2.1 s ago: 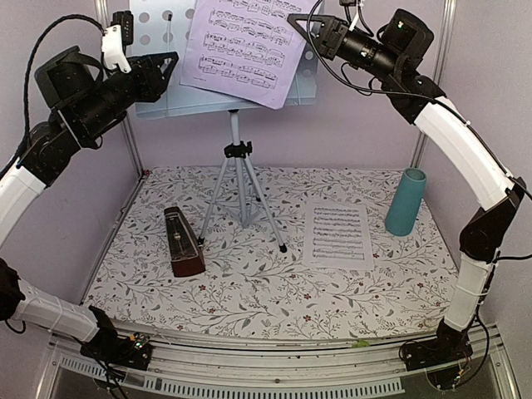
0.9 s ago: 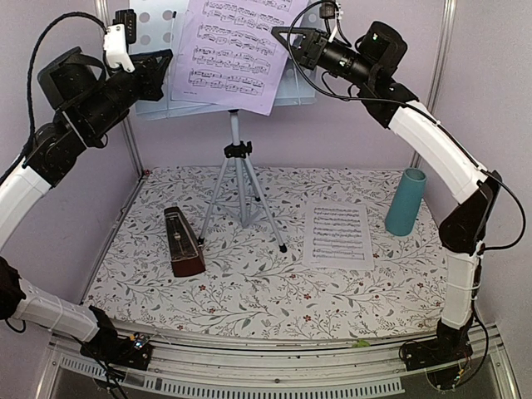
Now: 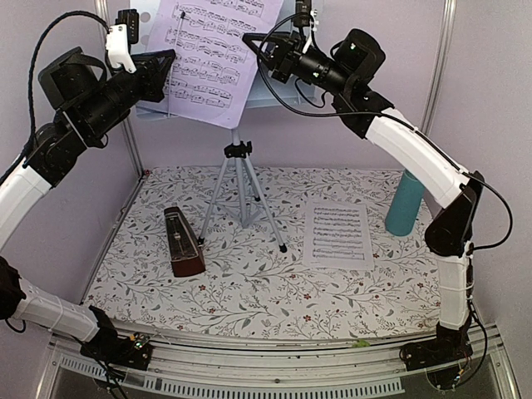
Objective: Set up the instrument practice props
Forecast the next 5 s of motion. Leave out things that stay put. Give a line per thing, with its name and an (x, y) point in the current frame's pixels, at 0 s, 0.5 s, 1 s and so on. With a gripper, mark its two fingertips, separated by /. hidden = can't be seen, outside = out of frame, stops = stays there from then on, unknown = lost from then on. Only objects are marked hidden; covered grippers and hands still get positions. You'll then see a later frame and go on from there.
purple sheet music: (211, 56) (208, 57) (206, 57) (205, 57) (205, 57) (205, 57) (205, 57) (203, 57) (197, 57) (191, 57) (186, 56)
robot's left gripper: (173, 54)/(173, 54) (167, 57)/(178, 57) (118, 64)/(131, 62) (116, 102)/(133, 100) (123, 109)/(133, 107) (133, 105)/(139, 105) (132, 101)/(137, 101) (137, 94)/(139, 93) (137, 97)/(137, 97) (135, 104)/(135, 104) (133, 109)/(133, 109)
robot's right gripper: (245, 37)/(245, 37) (240, 42)/(240, 42) (239, 42)/(239, 42) (239, 42)/(239, 42) (239, 42)/(239, 42) (239, 43)/(239, 43) (239, 43)/(239, 43) (239, 43)/(239, 43) (232, 58)/(237, 52) (230, 71)/(236, 65) (229, 89)/(236, 85)

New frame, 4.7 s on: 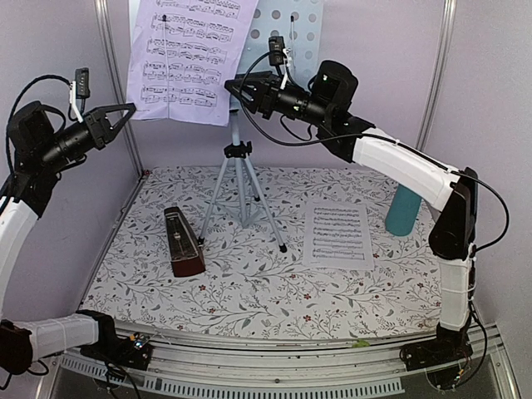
purple sheet music: (188, 57) (185, 56) (183, 55) (183, 55) (182, 55) (180, 53) (176, 52) stops
robot's right gripper: (227, 84)/(233, 79) (232, 91)/(239, 89) (228, 108)/(236, 109) (223, 122)/(230, 124) (220, 122)/(226, 124) (220, 116)/(222, 117) (222, 104)/(222, 104) (220, 98)/(220, 98) (224, 98)/(224, 98) stops

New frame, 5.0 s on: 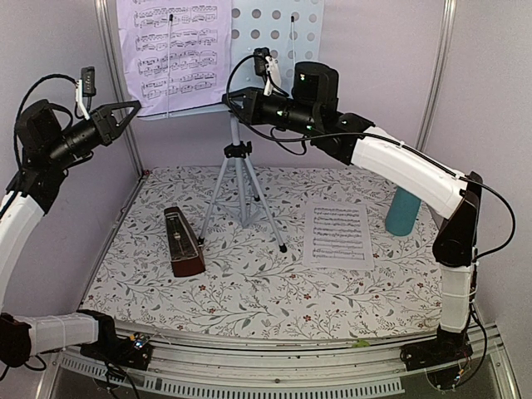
robot's left gripper: (139, 104)/(139, 104) (141, 104)/(141, 104) (140, 102)/(140, 102) (137, 100)/(138, 100) (129, 100)/(132, 99) (123, 116)/(129, 115) (140, 161)/(147, 163) (203, 202)/(212, 205) (218, 218)/(230, 219) (219, 229)/(231, 230) (219, 228)/(231, 229)
robot's right gripper: (227, 98)/(227, 98) (228, 97)/(228, 97) (229, 99)/(229, 99) (231, 99)/(231, 99) (234, 100)/(241, 100) (245, 121)/(261, 120) (291, 163)/(317, 161) (322, 194)/(349, 196) (292, 231)/(316, 224) (278, 241)/(293, 233) (274, 244)/(285, 238)

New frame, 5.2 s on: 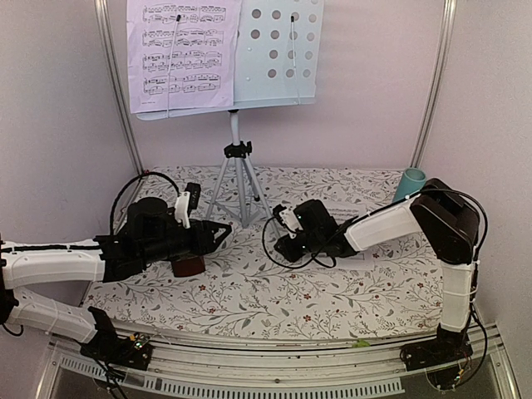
purple sheet music: (182, 47) (182, 47) (183, 48) (187, 48) (194, 48) stops
light blue music stand: (233, 104) (233, 104) (235, 106) (240, 108) (248, 110) stops
robot's left gripper: (219, 227)/(230, 228) (219, 226)/(230, 227) (221, 227)/(232, 229) (221, 228)/(232, 229) (223, 227)/(235, 228) (226, 224)/(237, 226) (227, 219)/(239, 220) (225, 211)/(245, 215) (225, 204)/(248, 210) (221, 197)/(244, 205) (219, 194)/(241, 202)
robot's right gripper: (275, 247)/(284, 242) (278, 246)/(282, 244) (278, 252)/(282, 250) (282, 259)/(286, 257) (287, 266)/(291, 264) (287, 270)/(296, 266) (283, 268)/(307, 259) (326, 241)/(356, 241) (354, 243)/(381, 247) (351, 241)/(376, 243) (360, 242)/(366, 243)

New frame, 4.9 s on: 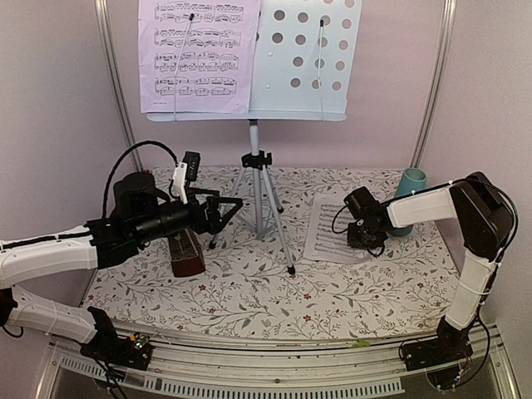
white sheet music: (342, 229) (358, 225) (347, 233) (339, 260) (335, 259) (336, 255) (335, 251) (311, 196) (299, 131) (289, 96) (264, 74)
robot's left gripper: (219, 194)/(241, 202) (225, 207)/(245, 215) (260, 246)/(282, 250) (276, 245)/(297, 243) (284, 248)/(303, 245) (298, 244)/(306, 243) (308, 239)/(308, 239) (278, 194)/(278, 194) (256, 127)/(256, 127) (241, 83)/(241, 83) (232, 60)/(232, 60)
robot's right gripper: (357, 241)/(365, 242) (379, 238)/(380, 238) (372, 249)/(372, 249) (367, 274)/(367, 274) (364, 272)/(364, 272) (364, 270)/(364, 270) (355, 265)/(376, 262) (367, 230)/(385, 216) (350, 191)/(366, 167) (351, 134)/(351, 125) (339, 100)/(346, 93)

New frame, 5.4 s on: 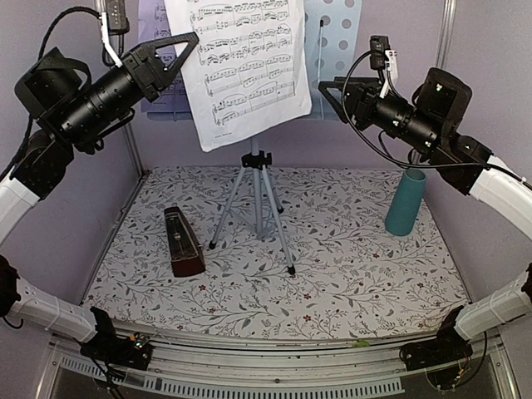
purple sheet music: (197, 48) (197, 48) (197, 48) (197, 48) (200, 48) (202, 48) (201, 48) (199, 48) (198, 49) (203, 52) (207, 55)
white sheet music: (242, 55) (225, 31) (239, 36) (250, 40) (256, 41) (259, 41) (256, 40) (255, 39) (254, 38) (260, 39) (265, 41)
robot's left gripper: (195, 37)/(195, 37) (195, 5)/(195, 5) (212, 25)/(212, 25) (208, 27)/(208, 27) (208, 28)/(208, 28) (216, 28)/(216, 28) (213, 28)/(213, 28) (210, 31)/(210, 31) (210, 29)/(210, 29) (226, 24)/(226, 24) (227, 29)/(227, 29)
robot's right gripper: (321, 85)/(336, 81) (315, 62)/(328, 61) (313, 66)/(318, 66) (314, 67)/(314, 67) (321, 68)/(322, 68) (318, 68)/(319, 68) (318, 66)/(318, 66) (316, 66)/(317, 66) (316, 65)/(316, 65) (311, 64)/(312, 64) (308, 65)/(309, 64)

